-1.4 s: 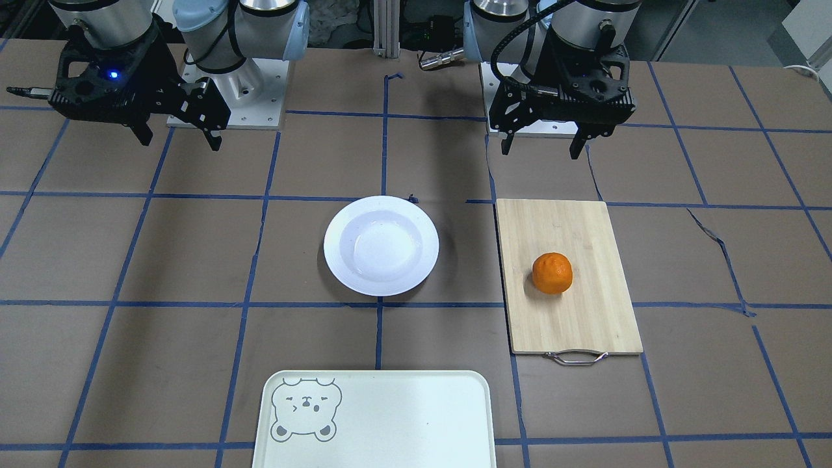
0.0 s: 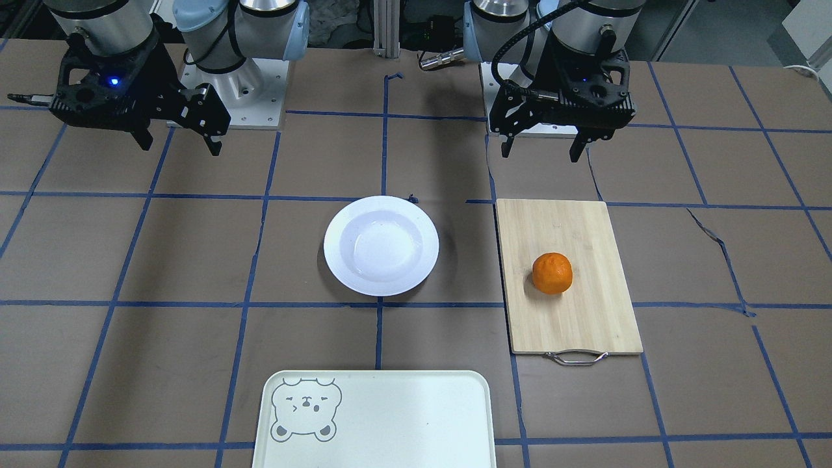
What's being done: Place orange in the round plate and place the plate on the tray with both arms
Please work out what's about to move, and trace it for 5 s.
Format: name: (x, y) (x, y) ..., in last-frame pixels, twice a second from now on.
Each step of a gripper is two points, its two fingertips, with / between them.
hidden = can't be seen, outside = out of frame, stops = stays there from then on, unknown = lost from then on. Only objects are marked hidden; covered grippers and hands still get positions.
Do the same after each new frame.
orange: (551, 273) (551, 273) (551, 273) (551, 273) (551, 273) (551, 273) (551, 273) (540, 269) (492, 252) (444, 234) (401, 221)
robot's left gripper: (570, 158)/(507, 153) (572, 158)/(510, 154) (572, 195)/(518, 203) (579, 254)/(534, 268) (571, 273)/(527, 284) (573, 275)/(528, 280) (577, 270)/(531, 272) (573, 271)/(534, 273) (559, 265)/(521, 265) (498, 244)/(458, 244) (415, 218)/(376, 219)

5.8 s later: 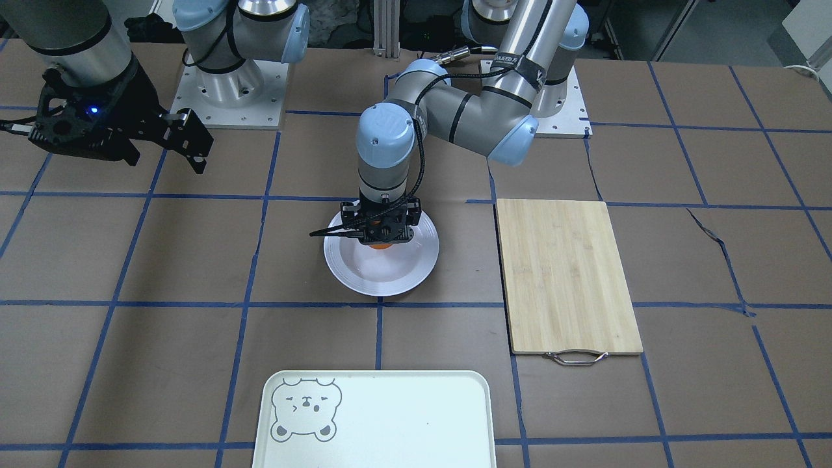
orange: (380, 234) (373, 236) (366, 237) (363, 238) (363, 238) (363, 238) (363, 238) (363, 238) (366, 241) (393, 270) (410, 261)
robot's left gripper: (397, 231)/(362, 233) (400, 228)/(353, 230) (442, 184)/(387, 189) (554, 160)/(495, 163) (579, 170)/(518, 173) stops
robot's right gripper: (201, 170)/(140, 162) (207, 194)/(149, 187) (250, 233)/(199, 233) (296, 270)/(253, 278) (344, 277)/(306, 293) (365, 276)/(329, 294) (372, 274)/(337, 292) (374, 272)/(344, 287) (373, 273)/(351, 284) (368, 277)/(360, 281) (365, 280)/(361, 282)

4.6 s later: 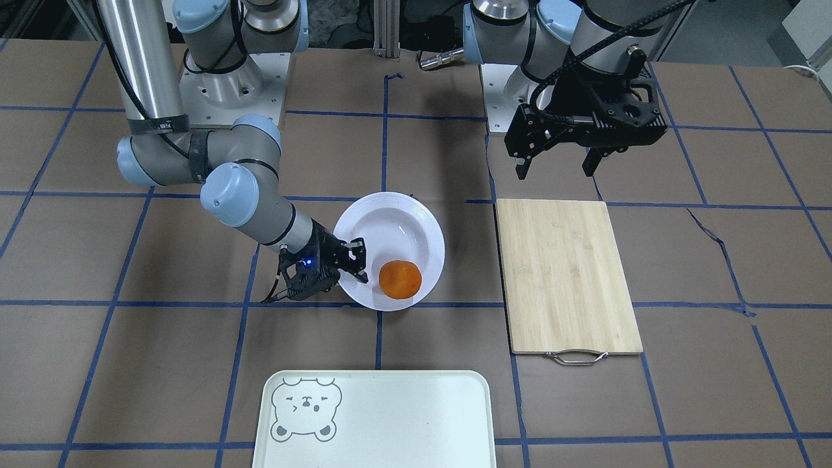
orange: (400, 278) (411, 260) (403, 280) (392, 326) (382, 371) (385, 407) (390, 424) (395, 430) (399, 432) (402, 427) (403, 425)
white round plate: (387, 251) (387, 254) (386, 262) (367, 319) (350, 375) (356, 402) (362, 414) (368, 418) (372, 421) stops
robot's right gripper: (367, 279)/(362, 281) (364, 282)/(361, 284) (355, 293)/(353, 295) (329, 333)/(326, 335) (317, 408)/(314, 410) (323, 449)/(320, 452) (337, 453)/(334, 455) (342, 457)/(339, 459) (342, 464)/(340, 467) (345, 461)/outside (333, 463)/outside

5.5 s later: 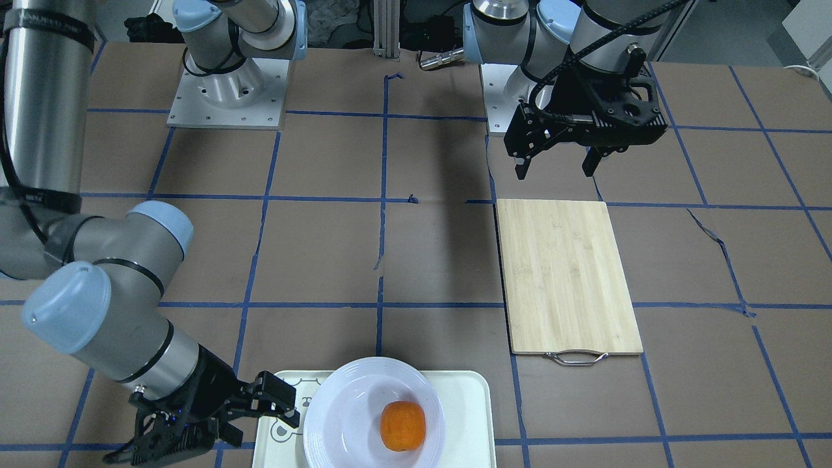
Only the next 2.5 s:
robot's right gripper: (298, 422)/(246, 440) (256, 303)/(197, 312) (238, 225)/(178, 225) (225, 192)/(164, 189) (223, 187)/(161, 184) (224, 184)/(162, 181)

